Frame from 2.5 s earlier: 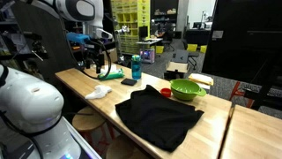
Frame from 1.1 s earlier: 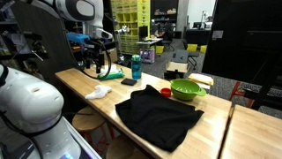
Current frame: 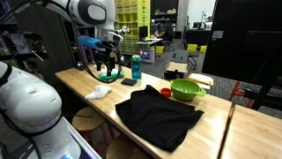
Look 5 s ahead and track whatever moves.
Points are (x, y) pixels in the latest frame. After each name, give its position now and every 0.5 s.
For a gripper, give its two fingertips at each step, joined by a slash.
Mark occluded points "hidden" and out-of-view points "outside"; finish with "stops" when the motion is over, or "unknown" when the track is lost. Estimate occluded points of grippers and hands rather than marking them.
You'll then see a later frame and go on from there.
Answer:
gripper: (109, 76)/(100, 71) (121, 79)/(111, 72) (136, 79)/(124, 71) (148, 80)/(137, 71) (163, 82)/(150, 72) (169, 84)/(155, 74) (169, 84)/(155, 74) (175, 89)/(160, 78) (185, 95)/(168, 82) (194, 102)/(177, 88) (196, 112)/(179, 96)

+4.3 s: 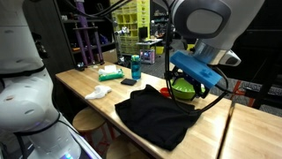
gripper: (191, 99)/(174, 86) (196, 109)/(180, 93) (194, 116)/(178, 101) (193, 122)/(178, 107) (191, 128)/(177, 111) (186, 136)/(173, 117) (176, 144)/(166, 123) (172, 147)/(162, 126) (173, 153)/(163, 131) (173, 154)/(162, 132) (171, 154)/(161, 133)

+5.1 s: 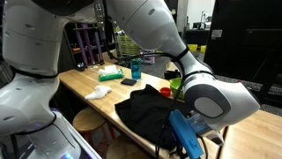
black shorts: (157, 117) (157, 117) (156, 115) (155, 114) (153, 112) (150, 111) stops
gripper: (171, 154)/(161, 133) (167, 148)/(163, 138) (165, 143)/(164, 141) (165, 131)/(164, 130) (159, 121)/(158, 119) (146, 113)/(145, 112) (148, 115)/(144, 111) stops

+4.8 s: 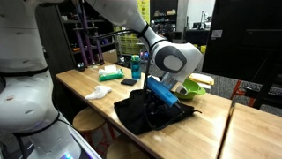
gripper: (148, 115)/(144, 111) (148, 115)/(144, 111) (149, 116)/(143, 110) (150, 118)/(143, 110) (150, 119)/(144, 113) (153, 126)/(141, 116) (152, 130)/(141, 124) (146, 128)/(144, 126) (145, 125)/(145, 124) (143, 119)/(142, 119) (139, 108)/(138, 108)

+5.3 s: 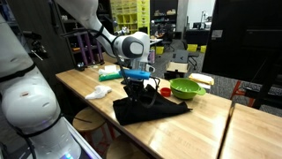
black shorts: (145, 107) (142, 106) (141, 105) (140, 103) (138, 102) (136, 100) (133, 98) (129, 95) (130, 98) stops
gripper: (134, 105)/(134, 105) (127, 104)/(127, 104) (126, 99)/(126, 99) (123, 95)/(123, 95) (122, 91)/(121, 91) (120, 89)/(119, 89) (116, 87)/(115, 87) (113, 82)/(112, 82) (115, 80)/(110, 82) (119, 79)/(107, 82) (147, 87)/(131, 89)

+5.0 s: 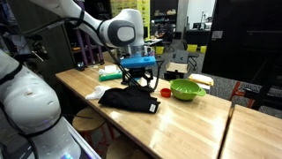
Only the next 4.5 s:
gripper: (147, 87)/(131, 89) (175, 88)/(157, 88) (178, 91)/(161, 88) (173, 95)/(158, 90) (171, 99)/(156, 94) (168, 104)/(154, 99) (164, 105)/(151, 101) (160, 106)/(147, 102) (158, 108)/(146, 104) (153, 107)/(149, 106)

